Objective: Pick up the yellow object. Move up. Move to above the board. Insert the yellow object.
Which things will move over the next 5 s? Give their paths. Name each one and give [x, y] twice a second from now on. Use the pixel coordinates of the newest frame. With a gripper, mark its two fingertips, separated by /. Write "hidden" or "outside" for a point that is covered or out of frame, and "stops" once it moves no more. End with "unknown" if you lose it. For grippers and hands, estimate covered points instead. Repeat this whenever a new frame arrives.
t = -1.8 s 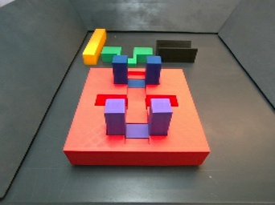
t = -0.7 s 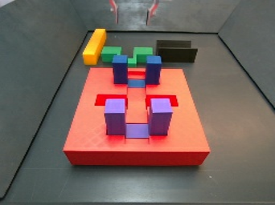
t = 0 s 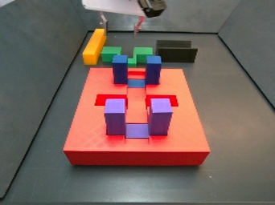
gripper: [134, 37]/[107, 34] [123, 39]/[98, 35] [115, 29]/[91, 26] [108, 33]/[85, 30] [106, 34]/[82, 33] [106, 36]/[82, 36] [105, 40]/[82, 40] [108, 42]/[85, 41] [109, 45]/[86, 44] [108, 45]/[85, 44] [102, 45]/[92, 44]

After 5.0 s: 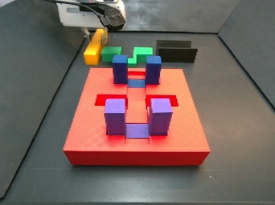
yellow bar: [96, 46] [98, 45] [98, 44] [97, 36] [96, 28] hidden hidden hidden hidden hidden hidden
gripper: [102, 45]/[92, 44] [103, 44]/[93, 44] [103, 43]/[93, 43] [102, 44]/[92, 44] [102, 27]/[91, 26] outside outside outside outside outside outside

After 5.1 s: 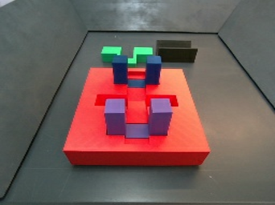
yellow bar: hidden [156, 4] [168, 31] [156, 43] [147, 51] [144, 61] [144, 67] [137, 68] [138, 68] [142, 74] [142, 76]
gripper: outside outside [177, 33]/[154, 33] [162, 39]/[140, 39] [153, 52]/[132, 51] [151, 59]/[130, 58] [153, 64]/[133, 64] [146, 65]/[126, 64] [147, 65]/[126, 65] [149, 70]/[128, 71] [148, 74]/[127, 74]

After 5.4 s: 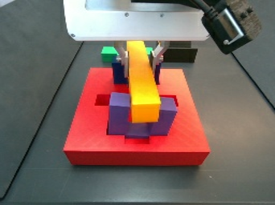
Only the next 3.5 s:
yellow bar: [142, 77] [141, 83] [140, 88] [140, 95] [139, 100] stops
gripper: [149, 73]/[128, 74] [147, 84]/[127, 84] [147, 88]/[128, 88] [147, 88]/[128, 88] [146, 94]/[128, 94] stops

